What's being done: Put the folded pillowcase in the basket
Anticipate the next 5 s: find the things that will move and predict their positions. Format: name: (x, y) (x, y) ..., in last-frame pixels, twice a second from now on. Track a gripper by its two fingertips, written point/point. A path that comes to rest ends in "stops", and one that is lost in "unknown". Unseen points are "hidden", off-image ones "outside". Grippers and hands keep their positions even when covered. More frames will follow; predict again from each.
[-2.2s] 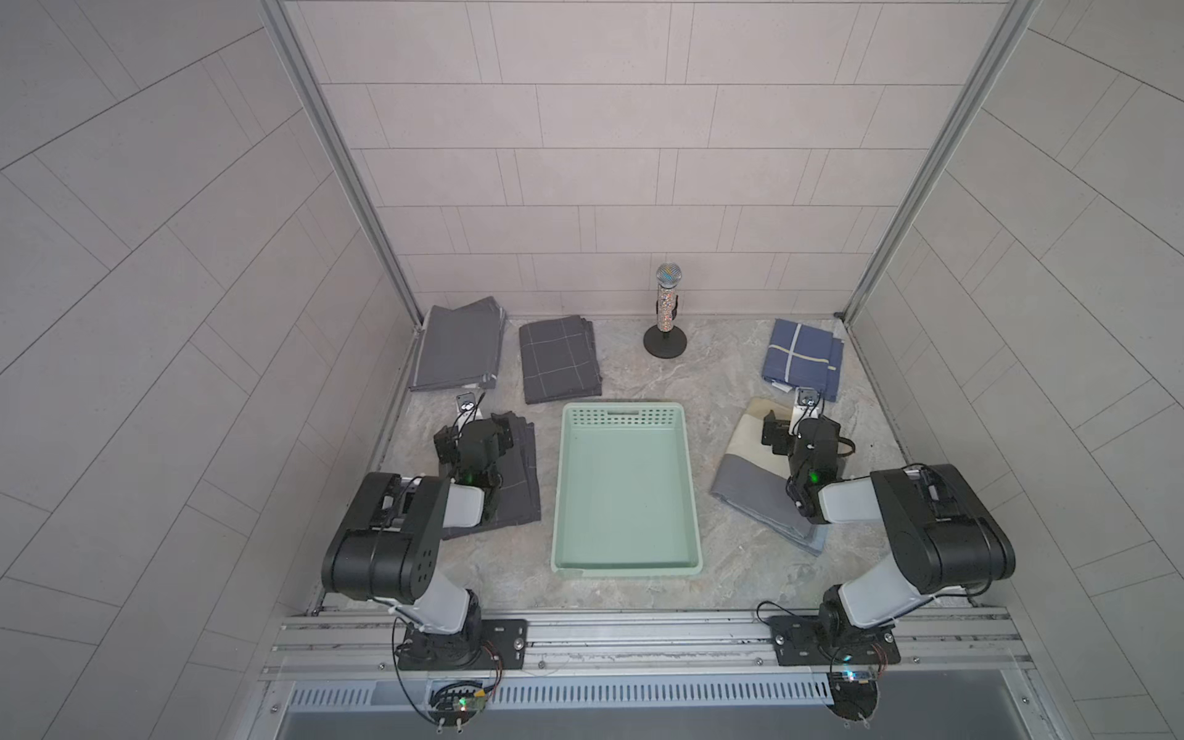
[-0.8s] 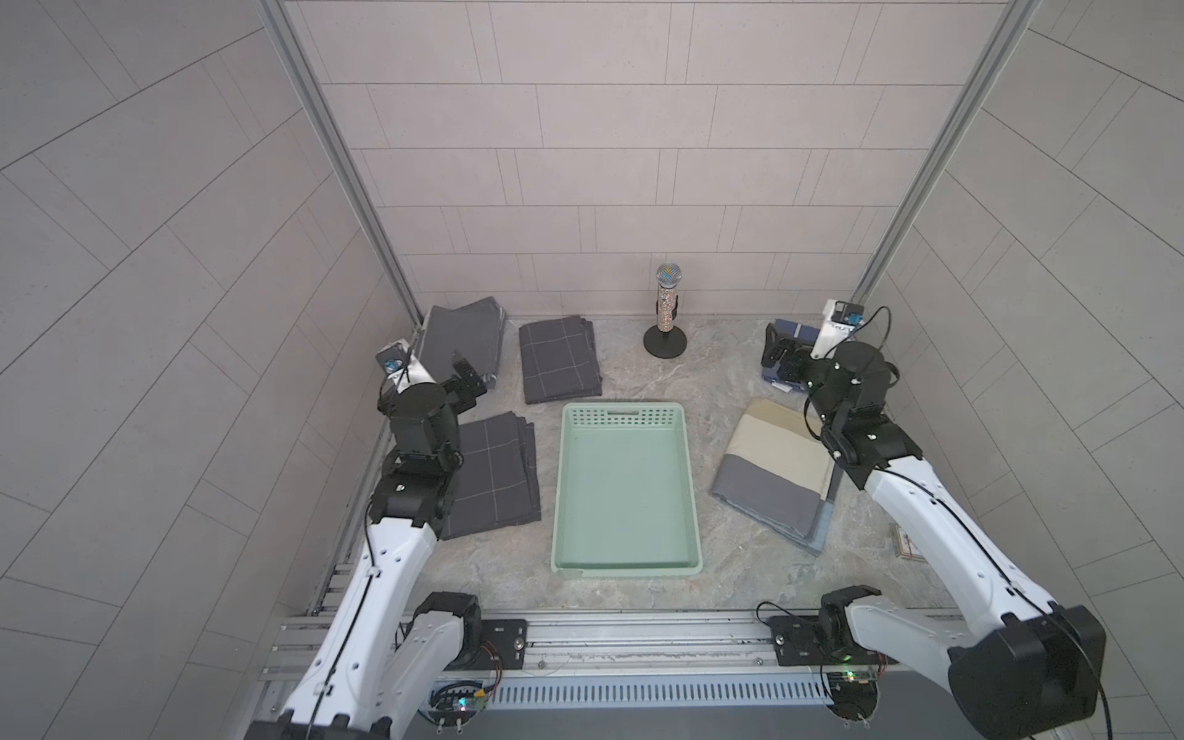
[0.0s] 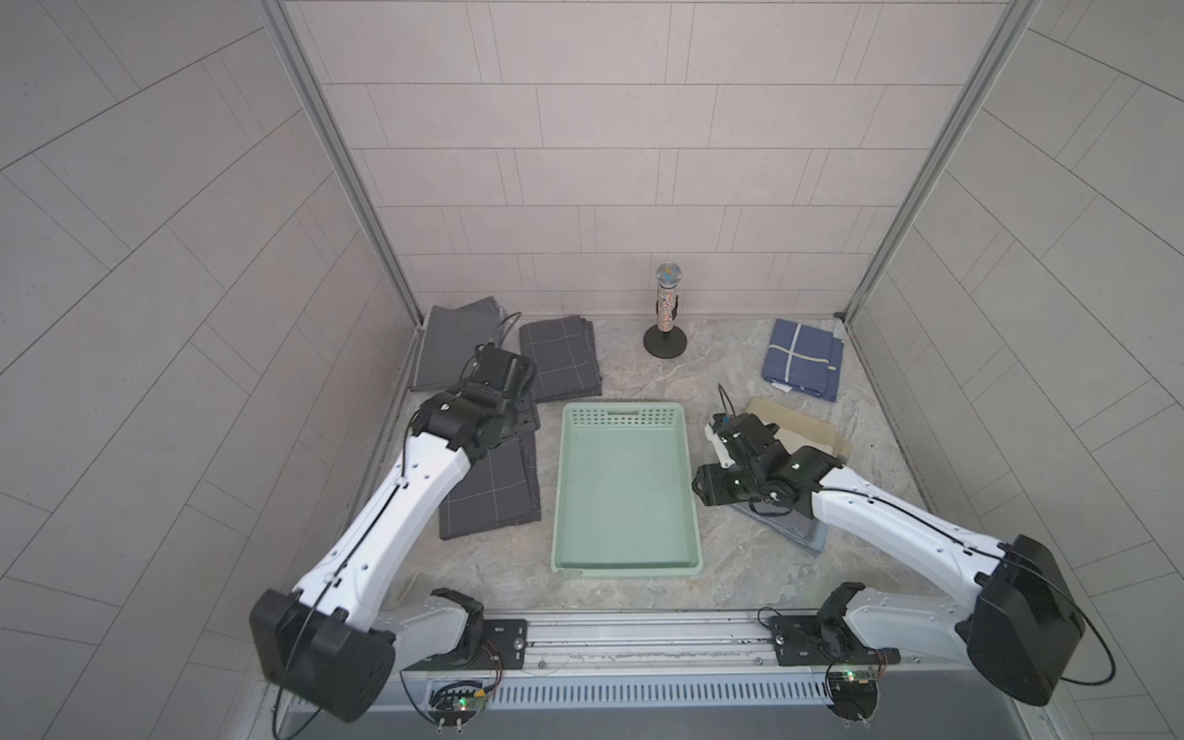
mint green plastic basket: (625, 487) (624, 490) (616, 485) (607, 468) stops
beige and grey folded pillowcase: (779, 472) (779, 472) (779, 472) (779, 472) (771, 469) (757, 470) (758, 505) stops
left gripper: (516, 425)/(536, 424) (519, 453)/(537, 449) (533, 463)/(550, 460) (559, 451)/(581, 449) (617, 443)/(639, 442) (670, 447)/(690, 449) (688, 441)/(709, 444) (720, 438)/(744, 441) (704, 445)/(727, 449) stops
right gripper: (699, 472)/(699, 499) (692, 482)/(693, 509) (677, 480)/(680, 502) (679, 467)/(683, 491) (714, 456)/(716, 481) (739, 454)/(737, 475) (752, 496)/(750, 518) (793, 483)/(789, 507) stops

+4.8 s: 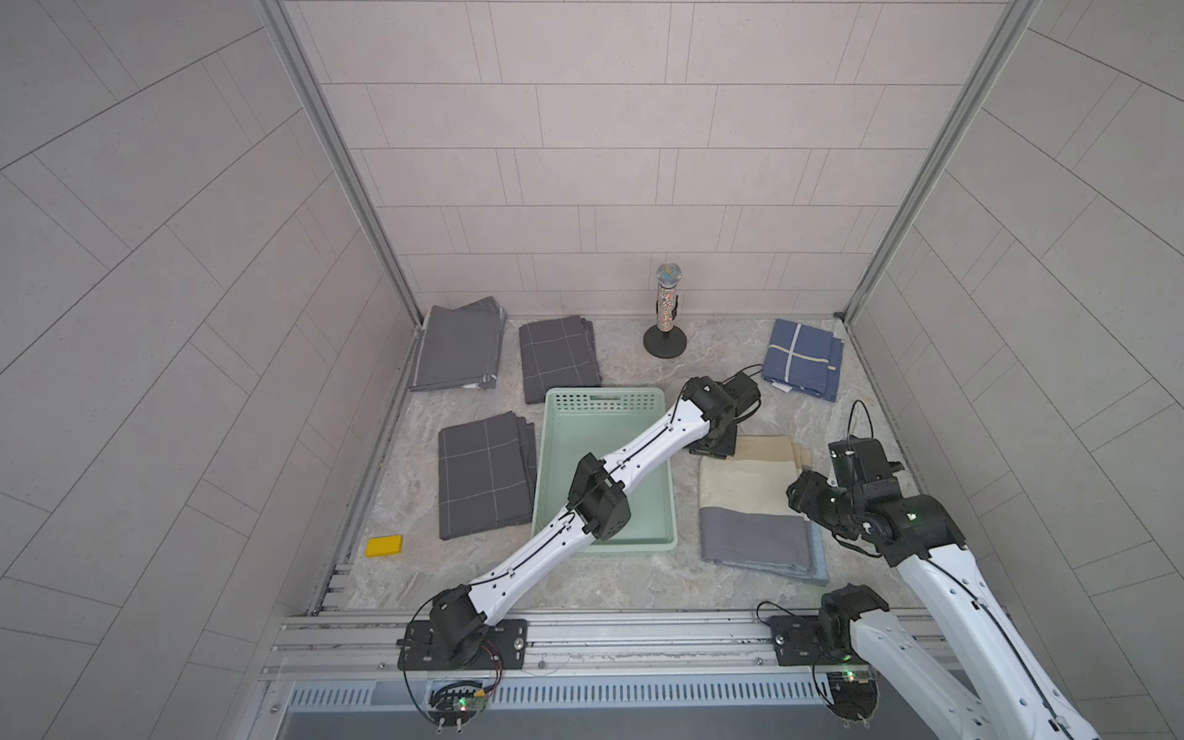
beige and grey folded pillowcase: (758, 505) (749, 494) (728, 474) (727, 474) (727, 475) (727, 475) (727, 440) (658, 432) (618, 447) (605, 474) (605, 478)
left gripper: (707, 455)/(729, 457) (707, 444)/(727, 446) (691, 424)/(712, 426) (690, 425)/(711, 427) (692, 429)/(712, 430) (698, 434)/(712, 436) (715, 403)/(727, 406) (647, 389)/(658, 393) (597, 404)/(608, 407) (583, 429)/(594, 431) (576, 435)/(591, 438)
right gripper: (796, 483)/(792, 505) (790, 479)/(788, 501) (783, 486)/(778, 507) (776, 496)/(769, 515) (775, 501)/(769, 520) (777, 505)/(773, 517) (769, 471)/(770, 484) (703, 471)/(705, 484) (667, 478)/(669, 491) (648, 494)/(648, 507) (642, 499)/(642, 518)

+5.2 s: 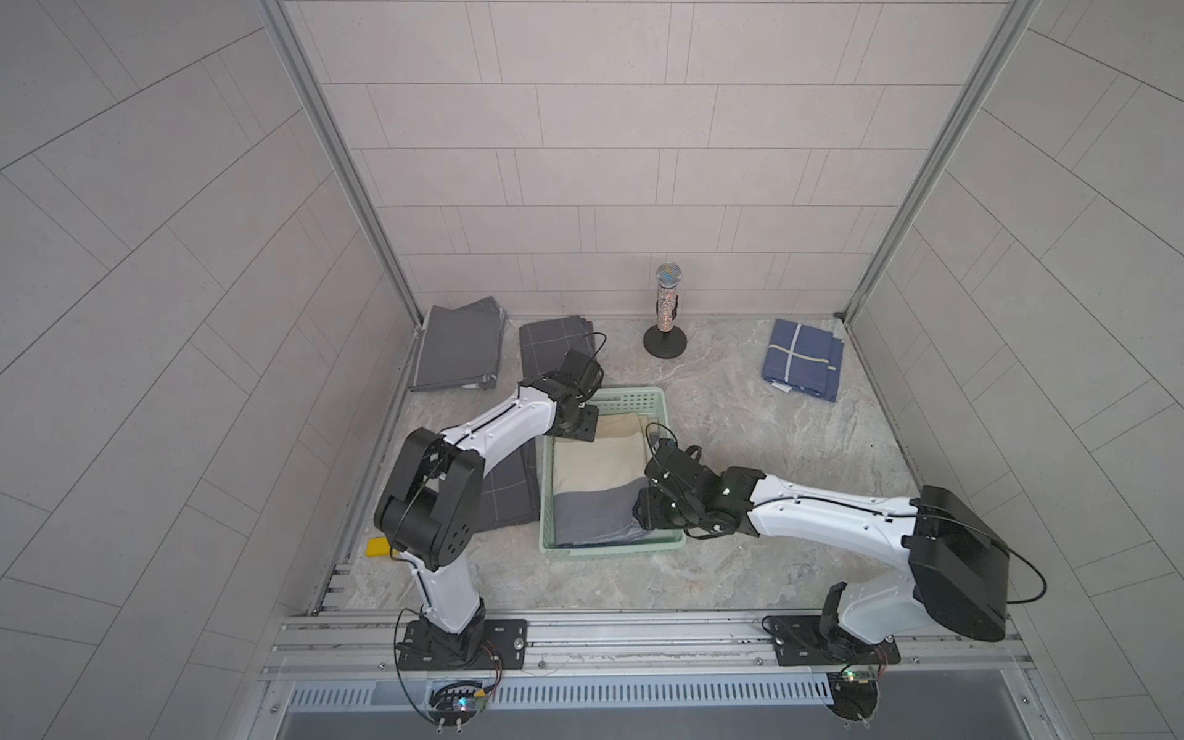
navy striped folded pillowcase: (803, 359) (803, 359) (803, 359) (802, 364) (787, 397) (758, 455) (761, 473) stops
left gripper: (574, 437)/(590, 440) (555, 446)/(575, 444) (564, 475)/(586, 474) (574, 467)/(596, 465) (590, 460)/(612, 459) (631, 462)/(651, 465) (682, 460)/(703, 465) (711, 442)/(732, 446) (718, 427)/(740, 431) (717, 440)/(740, 443) (716, 446)/(739, 449)
right gripper: (640, 501)/(640, 522) (723, 459)/(723, 485) (792, 381)/(807, 405) (789, 356)/(808, 378) (774, 404)/(794, 425) (758, 471)/(770, 495) (778, 482)/(782, 505) (781, 469)/(790, 492) (780, 494)/(784, 516) (782, 496)/(789, 518) (784, 499)/(793, 521)

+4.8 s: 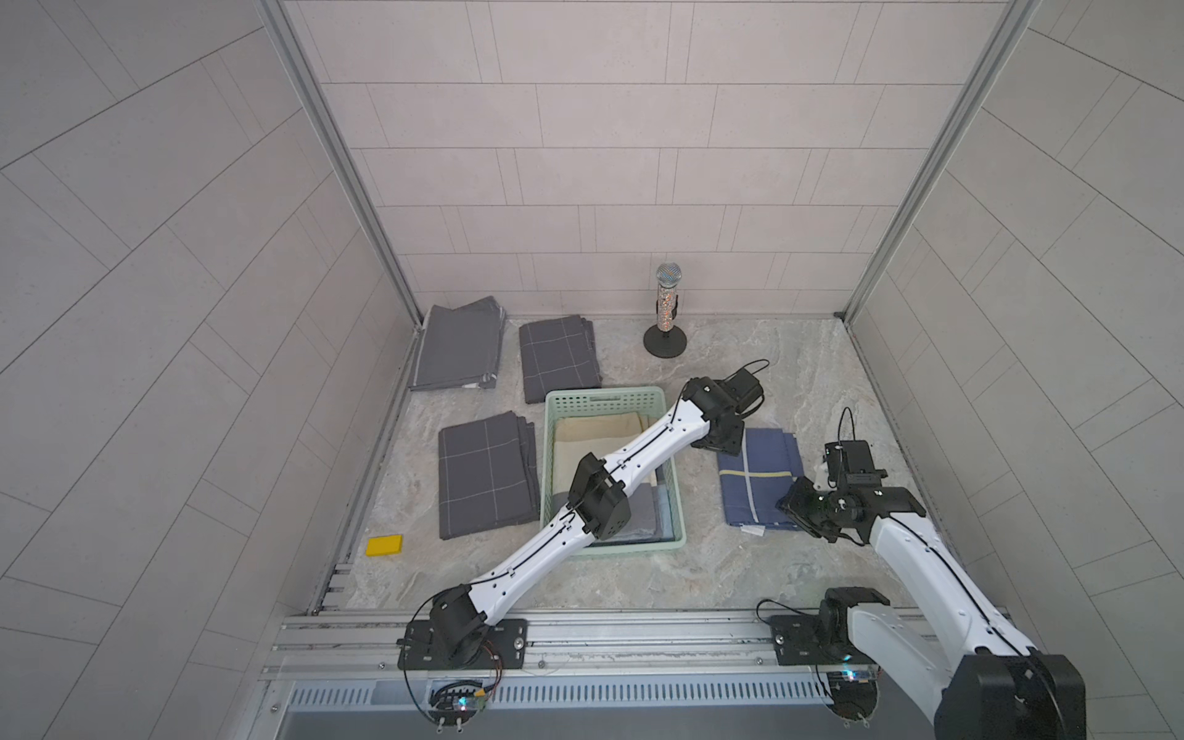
navy striped folded pillowcase: (762, 479) (762, 479) (757, 473) (745, 469) (740, 468) (742, 472) (744, 458) (691, 448) (624, 460) (603, 477) (603, 474)
left gripper: (716, 450)/(738, 453) (718, 440)/(740, 440) (713, 438)/(734, 440) (704, 433)/(725, 435) (701, 431)/(722, 434) (709, 434)/(723, 436) (732, 421)/(743, 423) (667, 413)/(678, 416) (577, 442)/(588, 444) stops
right gripper: (783, 498)/(792, 520) (787, 501)/(797, 523) (796, 490)/(805, 514) (787, 487)/(800, 511) (774, 485)/(792, 508) (776, 492)/(781, 507) (771, 467)/(776, 478) (729, 471)/(734, 484) (672, 467)/(676, 480) (631, 479)/(633, 492) (629, 494)/(631, 516)

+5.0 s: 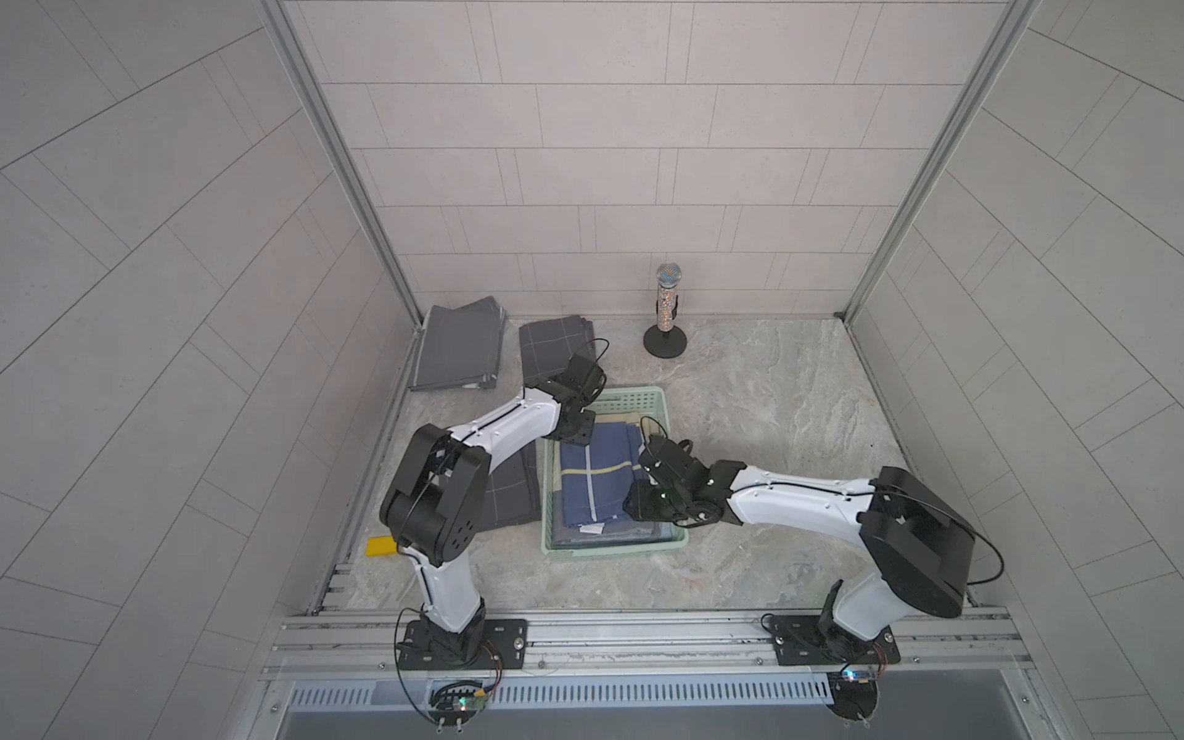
mint green plastic basket: (612, 470) (612, 470) (612, 470) (662, 475) (703, 461) (722, 451) stops
beige and grey folded pillowcase: (609, 481) (609, 481) (609, 481) (659, 485) (697, 472) (716, 461) stops
navy striped folded pillowcase: (603, 474) (605, 474) (605, 474) (651, 481) (690, 464) (709, 455) stops
dark grey checked folded pillowcase: (488, 475) (488, 475) (488, 475) (488, 475) (488, 475) (488, 475) (522, 475) (566, 483) stops
left gripper: (570, 440)/(586, 444) (527, 427)/(549, 427) (488, 477)/(512, 470) (492, 483)/(516, 475) (475, 490)/(514, 472) (483, 498)/(518, 477) (518, 498)/(552, 481) (553, 505)/(584, 485) (517, 468)/(543, 449) (496, 468)/(527, 448) (498, 463)/(530, 446)
right gripper: (629, 494)/(631, 516) (673, 464)/(679, 490) (673, 472)/(679, 490) (714, 474)/(720, 492) (744, 461)/(751, 477) (770, 450)/(775, 470) (760, 438)/(764, 465) (704, 459)/(711, 487) (622, 482)/(636, 512) (589, 484)/(604, 522) (585, 499)/(597, 533)

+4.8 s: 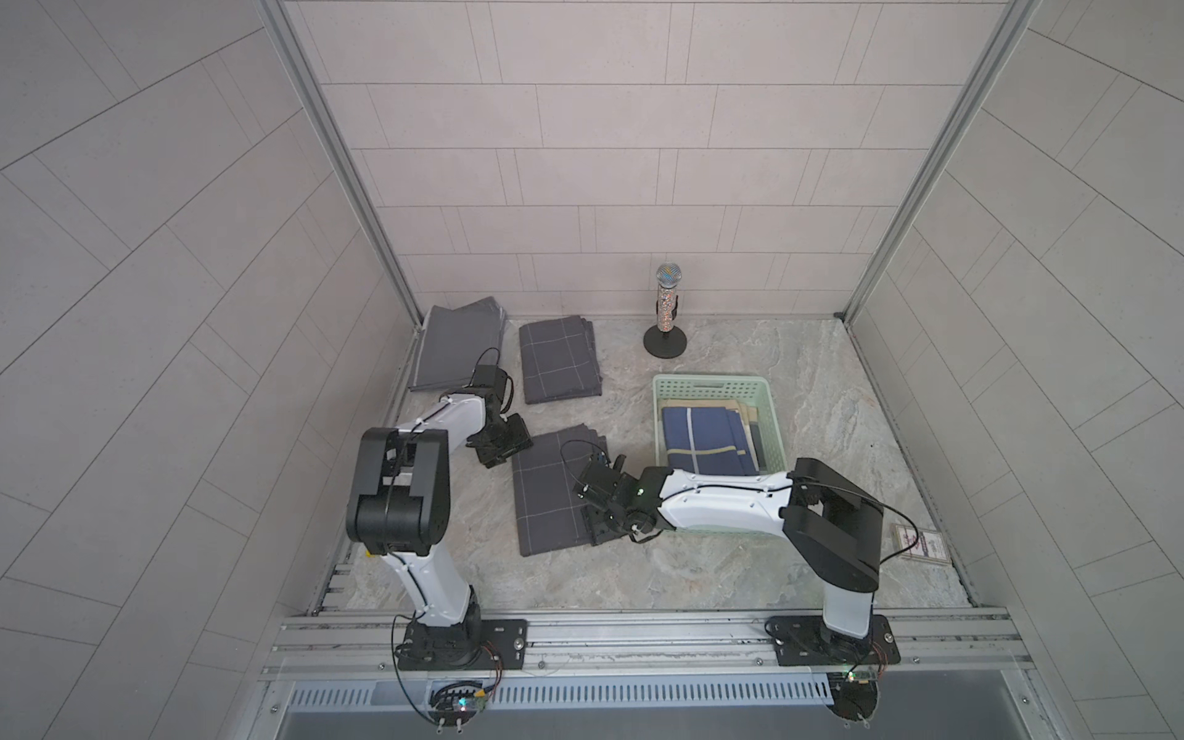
dark grey checked folded pillowcase: (564, 490) (564, 491) (579, 484) (653, 443) (708, 439) (716, 446) stops
dark grey checked folded pillowcase: (559, 359) (559, 359) (559, 359) (559, 359) (559, 359) (559, 359) (559, 359) (559, 359) (559, 361) (556, 393) (555, 437)
left gripper: (494, 462)/(529, 444) (504, 464)/(530, 448) (526, 456)/(543, 444) (592, 417)/(604, 409) (669, 398)/(681, 396) (679, 405)/(697, 403) (670, 392)/(692, 391) (603, 378)/(628, 375) (548, 376)/(575, 370) (540, 422)/(569, 411) (535, 446)/(566, 434)
right gripper: (581, 494)/(596, 533) (590, 507)/(600, 534) (615, 511)/(621, 527) (704, 474)/(709, 489) (757, 475)/(760, 490) (760, 474)/(760, 495) (766, 464)/(767, 489) (767, 462)/(769, 488) (762, 464)/(767, 490) (762, 457)/(770, 484) (763, 455)/(772, 482)

